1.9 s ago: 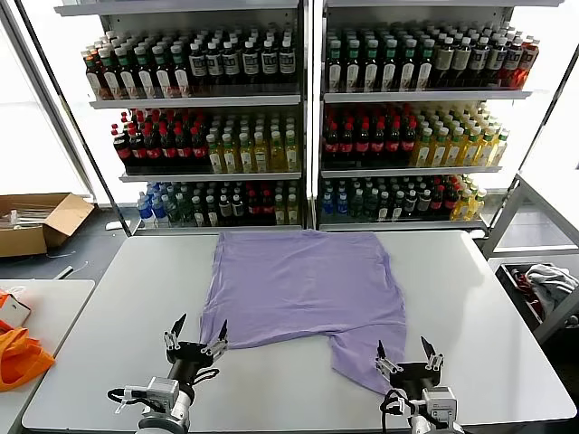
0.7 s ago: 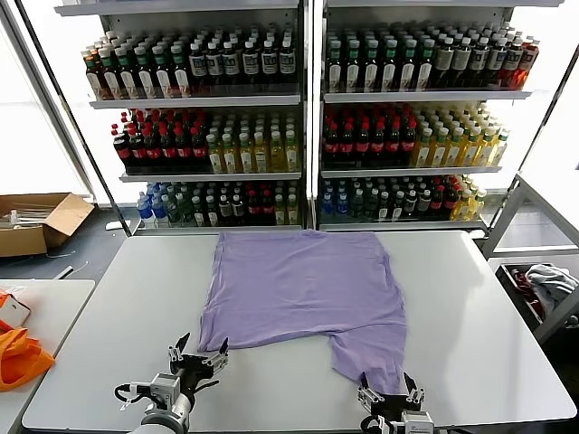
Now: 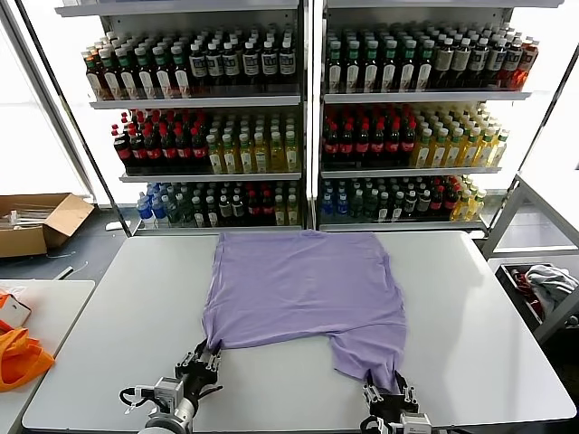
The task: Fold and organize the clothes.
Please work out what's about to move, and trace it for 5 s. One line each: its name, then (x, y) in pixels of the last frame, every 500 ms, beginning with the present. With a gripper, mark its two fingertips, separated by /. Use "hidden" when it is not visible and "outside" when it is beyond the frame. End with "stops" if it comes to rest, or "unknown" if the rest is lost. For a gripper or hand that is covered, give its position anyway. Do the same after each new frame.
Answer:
purple T-shirt: (310, 292) (309, 291) (308, 289) (306, 279) (304, 271) stops
robot's left gripper: (208, 341)/(222, 343) (217, 342)/(219, 343) (221, 330)/(223, 330) (224, 300)/(226, 300) (223, 274)/(225, 274) (223, 263)/(225, 263) (219, 265)/(230, 266) (205, 268)/(235, 272) (202, 279)/(235, 283) (201, 283)/(233, 286) (201, 289)/(228, 291)
robot's right gripper: (393, 380)/(369, 380) (382, 374)/(379, 374) (388, 341)/(385, 341) (396, 304)/(393, 304) (390, 273)/(387, 273) (379, 263)/(377, 263) (380, 265)/(363, 265) (400, 268)/(365, 265) (417, 293)/(381, 290) (415, 299)/(380, 295) (411, 302)/(379, 299)

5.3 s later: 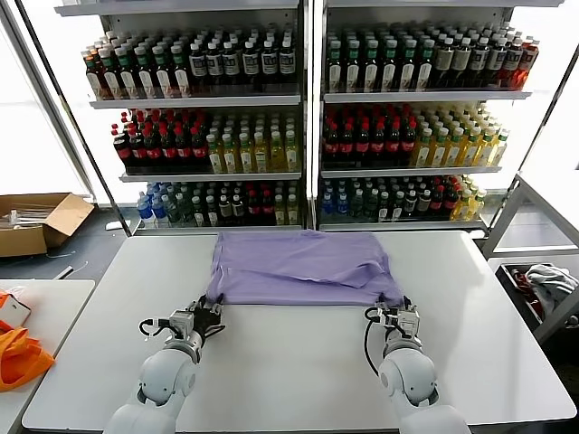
purple T-shirt: (303, 269) (307, 275) (306, 292) (306, 315) (308, 338) (308, 344) stops
robot's left gripper: (209, 295)/(224, 296) (217, 303)/(219, 304) (210, 307)/(212, 307) (201, 339)/(204, 340) (200, 384)/(203, 384) (191, 385)/(211, 388) (181, 356)/(221, 362) (186, 334)/(224, 340) (187, 309)/(223, 316) (200, 285)/(232, 292) (192, 285)/(223, 290)
robot's right gripper: (404, 305)/(383, 303) (394, 311)/(391, 311) (389, 320)/(386, 320) (407, 359)/(404, 359) (415, 386)/(407, 385) (437, 384)/(402, 382) (445, 358)/(404, 357) (419, 321)/(381, 322) (393, 278)/(359, 278) (377, 246)/(346, 246) (370, 251)/(340, 250)

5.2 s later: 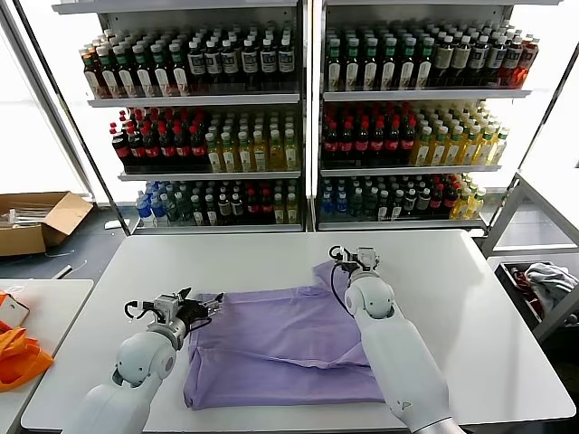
purple T-shirt: (308, 344) (308, 344) (307, 344) (305, 344) (301, 339) (300, 347) (301, 356) (303, 360) stops
robot's left gripper: (193, 287)/(223, 292) (193, 294)/(222, 298) (209, 301)/(221, 303) (216, 297)/(218, 297) (211, 280)/(213, 281) (215, 295)/(217, 296) (218, 319)/(220, 319) (214, 324)/(216, 325) (206, 325)/(220, 330) (185, 322)/(221, 331) (181, 328)/(218, 330)
robot's right gripper: (370, 255)/(340, 255) (367, 265)/(340, 265) (361, 273)/(351, 273) (355, 269)/(353, 269) (362, 251)/(360, 251) (382, 282)/(380, 282) (395, 319)/(393, 318) (393, 340)/(390, 340) (394, 348)/(386, 347) (420, 342)/(387, 339) (437, 327)/(395, 322)

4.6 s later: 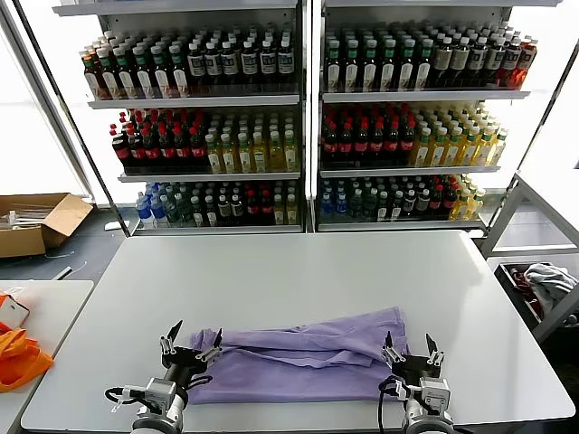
purple T-shirt: (304, 361) (304, 361) (304, 361) (303, 360) (241, 352) (172, 341) (173, 342) (192, 344) (204, 344) (214, 344) (221, 345)
robot's left gripper: (184, 320)/(221, 329) (181, 331)/(218, 333) (186, 346)/(219, 346) (200, 348)/(212, 348) (170, 330)/(173, 330) (61, 295)/(65, 295) (110, 303)/(113, 303) (194, 319)/(197, 320) (231, 318)/(233, 318) (248, 321)/(253, 323) (258, 318)/(284, 320)
robot's right gripper: (426, 338)/(389, 335) (437, 325)/(395, 321) (436, 322)/(394, 317) (440, 317)/(398, 312) (439, 311)/(397, 307) (429, 307)/(387, 303) (436, 310)/(393, 305) (445, 318)/(401, 311) (448, 327)/(404, 320) (440, 328)/(397, 322) (439, 326)/(396, 320)

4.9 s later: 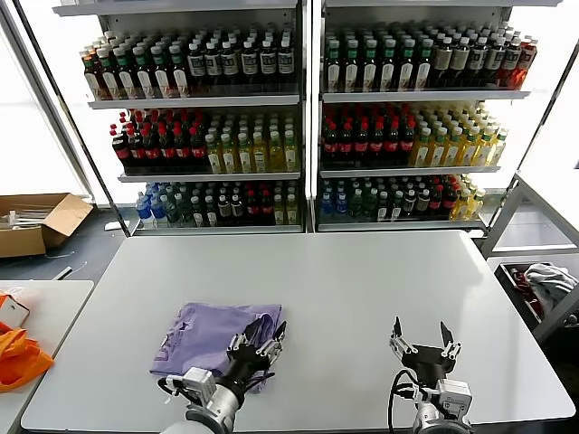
purple T-shirt: (221, 344) (221, 345) (222, 345) (222, 345) (223, 345) (226, 345) (187, 335) (168, 324) (180, 315) (204, 313) (247, 319)
robot's left gripper: (262, 323)/(283, 326) (198, 303)/(233, 303) (162, 314)/(199, 315) (158, 320)/(193, 322) (161, 329)/(193, 329) (179, 335)/(191, 335) (168, 324)/(171, 324) (58, 296)/(61, 296) (97, 287)/(101, 287) (251, 297)/(254, 298) (315, 305)/(323, 308)
robot's right gripper: (440, 326)/(397, 320) (431, 322)/(389, 318) (423, 321)/(381, 318) (418, 323)/(377, 320) (417, 324)/(375, 321) (418, 324)/(376, 321) (418, 322)/(376, 319) (413, 320)/(372, 318) (424, 325)/(382, 321) (442, 337)/(399, 331) (442, 340)/(399, 335)

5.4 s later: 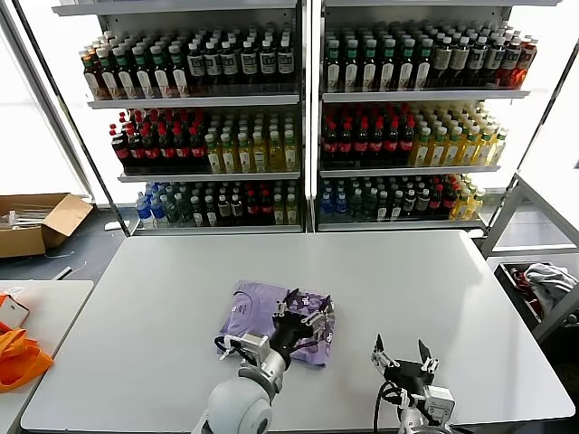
purple T-shirt: (280, 324) (280, 324) (279, 323) (286, 323) (299, 323) (315, 321) (329, 320) stops
robot's left gripper: (311, 293)/(337, 298) (234, 284)/(271, 289) (195, 295)/(234, 297) (187, 303)/(227, 304) (191, 303)/(231, 305) (197, 306)/(236, 308) (199, 313)/(237, 314) (202, 316)/(240, 318) (199, 313)/(238, 314) (186, 299)/(226, 298) (177, 294)/(217, 293)
robot's right gripper: (423, 343)/(382, 337) (363, 335)/(331, 327) (336, 334)/(319, 328) (326, 335)/(324, 334) (359, 323)/(356, 322) (394, 307)/(375, 306) (379, 324)/(344, 330) (376, 340)/(341, 342) (386, 329)/(349, 328) (451, 304)/(408, 304) (470, 302)/(426, 300)

